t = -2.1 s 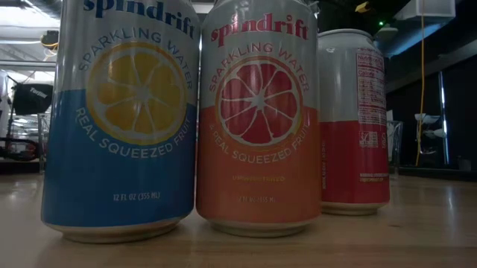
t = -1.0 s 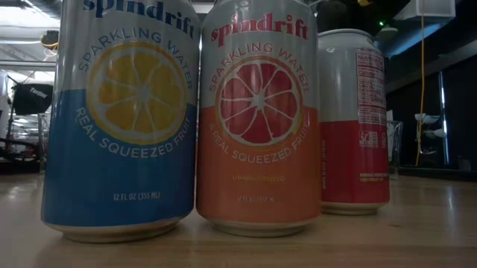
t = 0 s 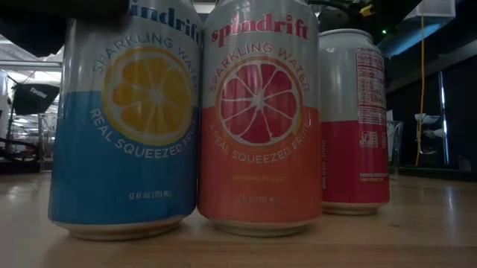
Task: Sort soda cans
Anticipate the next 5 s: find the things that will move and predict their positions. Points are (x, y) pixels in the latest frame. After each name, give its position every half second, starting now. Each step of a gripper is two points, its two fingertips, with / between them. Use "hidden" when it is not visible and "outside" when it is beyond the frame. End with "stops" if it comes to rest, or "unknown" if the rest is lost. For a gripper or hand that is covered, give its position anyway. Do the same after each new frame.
blue and white lemon Spindrift can: (127, 112) (141, 67) (152, 37) (148, 54) (131, 102) (122, 128) (121, 135) (120, 140) stops
left gripper: (130, 10)/(127, 46) outside outside (161, 39)/(136, 39) (148, 93)/(119, 88) (141, 117)/(111, 113) (141, 124)/(112, 122) (139, 127)/(108, 127) (137, 127)/(103, 130) (143, 109)/(115, 117) (153, 78)/(137, 95)

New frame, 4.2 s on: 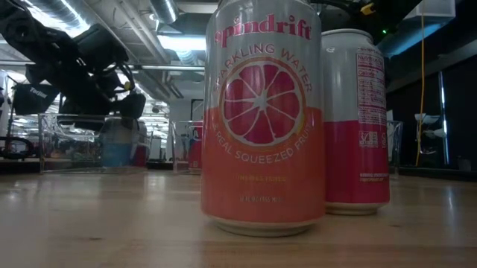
left gripper: (137, 127)/(101, 130) (147, 97)/(123, 108) (157, 66)/(146, 86) (167, 35)/(168, 63) (186, 0)/(185, 9) outside (261, 0)/(238, 19) (276, 0)/(250, 56) (279, 0)/(250, 58) (279, 0)/(250, 52) (278, 0)/(250, 44)

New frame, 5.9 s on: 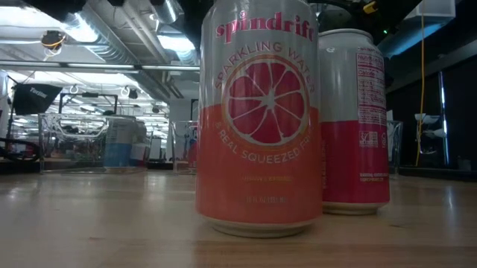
orange and white grapefruit Spindrift can: (259, 113) (259, 113) (259, 113) (259, 113) (259, 113) (263, 113) (269, 114) (247, 65) (184, 39) (144, 78) (123, 108)
left gripper: (276, 0)/(250, 30) (276, 0)/(247, 41) (272, 0)/(242, 44) (267, 0)/(238, 46) (261, 0)/(235, 51) (269, 11)/(248, 85) (291, 48)/(256, 98) (271, 24)/(235, 60) (204, 24)/(173, 30) (164, 77)/(135, 69) (142, 105)/(111, 98)

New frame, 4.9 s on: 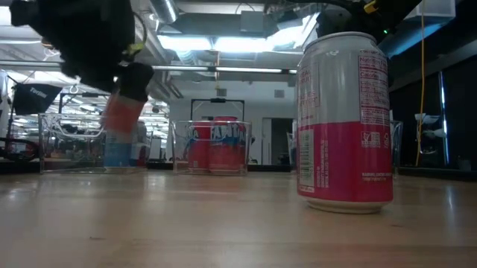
orange and white grapefruit Spindrift can: (126, 103) (113, 128) (116, 129) (118, 129) (117, 134) (114, 141) (113, 141) (108, 141) stops
left gripper: (145, 101)/(114, 93) (130, 119)/(100, 115) (132, 119)/(102, 117) (135, 120)/(103, 118) (137, 120)/(101, 121) (140, 120)/(95, 123) (144, 114)/(102, 117) (153, 86)/(123, 91) (189, 15)/(169, 43) (218, 0)/(192, 25) (283, 0)/(249, 30)

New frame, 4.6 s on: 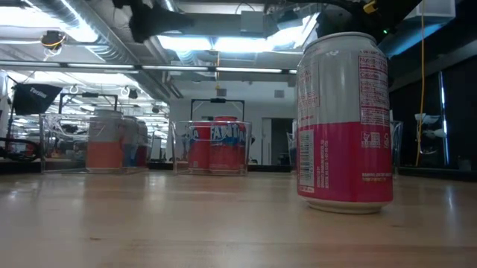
pink and white Spindrift can: (344, 124) (344, 124) (344, 124) (344, 124) (344, 123) (319, 78) (198, 24) (170, 52) (142, 79) (114, 107) (108, 121)
left gripper: (224, 0)/(195, 23) (298, 0)/(263, 32) (355, 0)/(310, 44) (384, 29)/(333, 73) (388, 60)/(343, 91) (354, 16)/(309, 46) (220, 0)/(186, 0) (192, 35)/(160, 30) (165, 70)/(135, 61) (137, 105)/(109, 91) (131, 111)/(105, 101)

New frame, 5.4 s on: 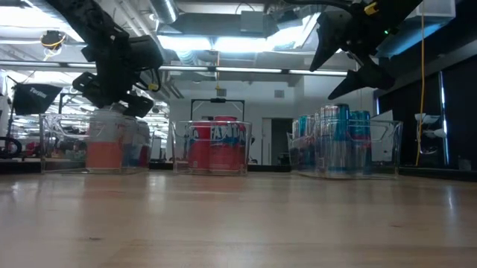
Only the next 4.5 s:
left gripper: (125, 115)/(101, 109) (130, 110)/(107, 103) (133, 98)/(115, 89) (157, 45)/(150, 57) (174, 4)/(177, 31) (168, 15)/(176, 39) (154, 39)/(169, 61) (147, 47)/(163, 70) (127, 40)/(151, 63) (108, 33)/(140, 56)
right gripper: (311, 71)/(328, 99) (311, 71)/(328, 99) (311, 71)/(328, 99) (310, 72)/(328, 99) (304, 67)/(321, 94) (275, 38)/(291, 70) (309, 28)/(323, 60) (339, 56)/(353, 89) (356, 59)/(366, 95) (369, 55)/(374, 93)

